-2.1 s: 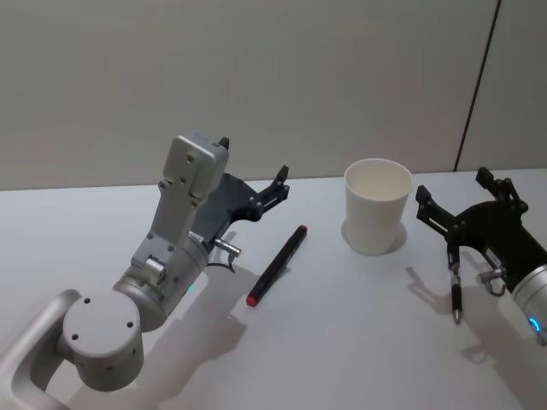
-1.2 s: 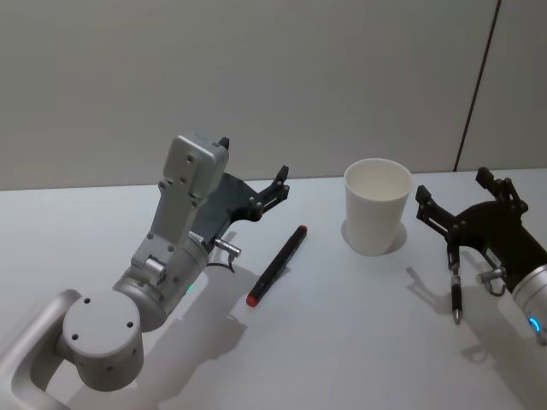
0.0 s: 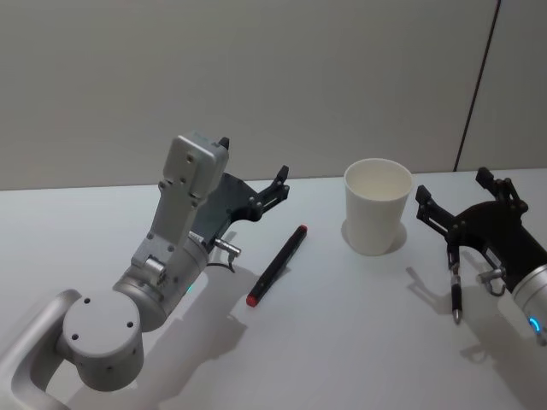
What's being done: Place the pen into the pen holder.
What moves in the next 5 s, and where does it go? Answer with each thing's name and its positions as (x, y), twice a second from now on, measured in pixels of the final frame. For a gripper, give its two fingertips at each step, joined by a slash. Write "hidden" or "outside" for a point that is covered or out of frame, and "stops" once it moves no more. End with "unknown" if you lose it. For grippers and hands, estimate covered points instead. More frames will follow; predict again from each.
robot's right gripper: (420, 190)/(478, 171) (422, 194)/(481, 176) (443, 204)/(504, 189) (454, 218)/(516, 206) (446, 230)/(506, 222) (439, 240)/(498, 236) (441, 251)/(500, 249) (441, 258)/(500, 257) (433, 262)/(491, 261) (434, 267)/(492, 266) (434, 268)/(493, 267)

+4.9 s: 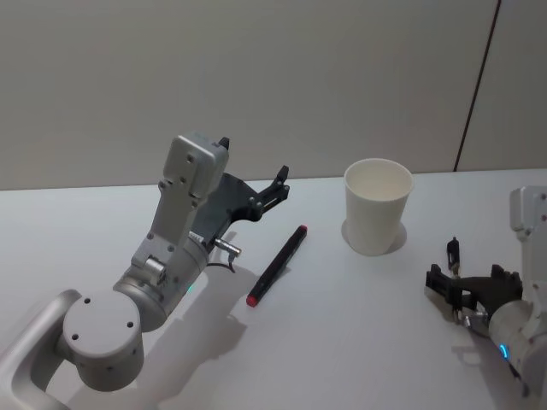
black and silver pen: (456, 280) (456, 280) (456, 280) (458, 280) (459, 273) (459, 264) (459, 254) (450, 209) (439, 155) (421, 120) (392, 116)
robot's right gripper: (434, 268)/(492, 267) (435, 271)/(493, 268) (436, 273)/(494, 269) (445, 272)/(484, 270) (459, 272)/(471, 272) (461, 273)/(470, 272) (458, 258)/(467, 257) (454, 216)/(462, 215) (448, 164)/(456, 162) (420, 118)/(429, 115) (389, 113)/(397, 109)

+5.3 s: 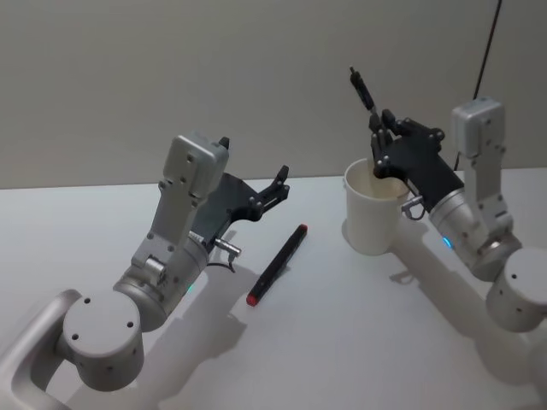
black and silver pen: (375, 113) (366, 134) (357, 155) (342, 168) (336, 170) (339, 167) (345, 182) hidden hidden (378, 195) (378, 195)
white paper cup: (377, 206) (376, 206) (375, 206) (373, 201) (370, 199) (373, 195) (362, 190) (373, 196) stops
robot's right gripper: (375, 117)/(383, 114) (355, 130)/(362, 127) (348, 138)/(358, 132) (333, 147)/(366, 128) (326, 153)/(373, 126) (330, 148)/(379, 124) (337, 124)/(386, 105) (334, 104)/(383, 87) (339, 95)/(387, 79) (356, 94)/(407, 80) (381, 91)/(435, 78)

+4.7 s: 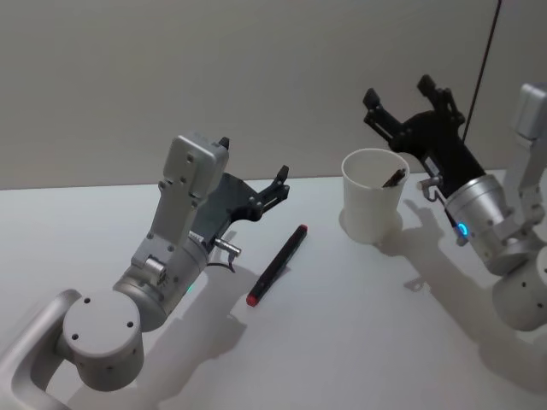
robot's left gripper: (227, 144)/(282, 172) (227, 144)/(282, 172) (227, 144)/(282, 172) (227, 144)/(282, 172) (227, 144)/(282, 172) (228, 145)/(283, 173) (231, 160)/(284, 189) (236, 199)/(287, 228) (247, 240)/(295, 270) (252, 262)/(298, 292) (245, 268)/(292, 293)
robot's right gripper: (368, 92)/(421, 78) (384, 96)/(438, 82) (402, 133)/(457, 118) (417, 177)/(474, 159) (420, 190)/(478, 171) stops

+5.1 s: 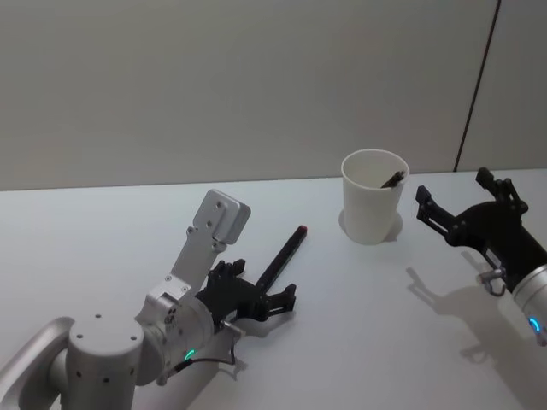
black marker with red ends: (277, 266) (277, 266) (277, 266) (277, 266) (277, 266) (277, 266) (277, 266) (277, 266) (278, 266) (278, 262) (276, 233)
robot's left gripper: (243, 267)/(290, 293) (240, 270)/(287, 293) (241, 272)/(288, 295) (244, 274)/(286, 295) (247, 275)/(285, 295) (251, 276)/(283, 293) (253, 277)/(280, 291) (256, 278)/(276, 289) (260, 281)/(269, 286) (259, 279)/(269, 284) (255, 253)/(265, 258)

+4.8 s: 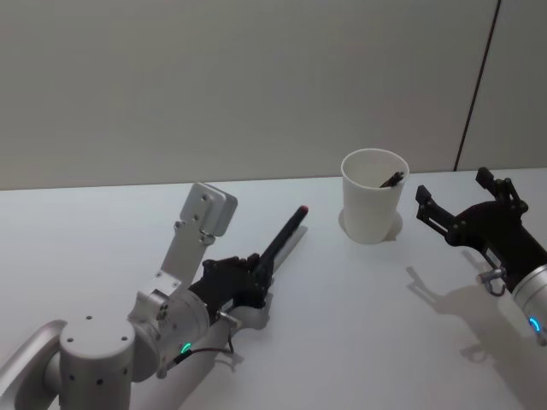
black marker with red ends: (276, 246) (274, 208) (289, 183) (324, 180) (340, 178) (343, 174) (352, 176) (366, 180) (370, 182) stops
robot's left gripper: (258, 264)/(267, 269) (250, 229)/(260, 233) (262, 207)/(273, 213) (299, 204)/(308, 212) (309, 201)/(319, 211) (308, 195)/(318, 205) (316, 197)/(326, 207) (331, 202)/(340, 213) (336, 204)/(345, 214) stops
robot's right gripper: (420, 190)/(478, 171) (420, 190)/(479, 171) (420, 190)/(479, 171) (420, 190)/(479, 171) (420, 190)/(479, 171) (420, 190)/(478, 171) (420, 190)/(479, 171) (420, 190)/(479, 171) (420, 189)/(479, 171) (419, 186)/(474, 168) (425, 197)/(470, 183)

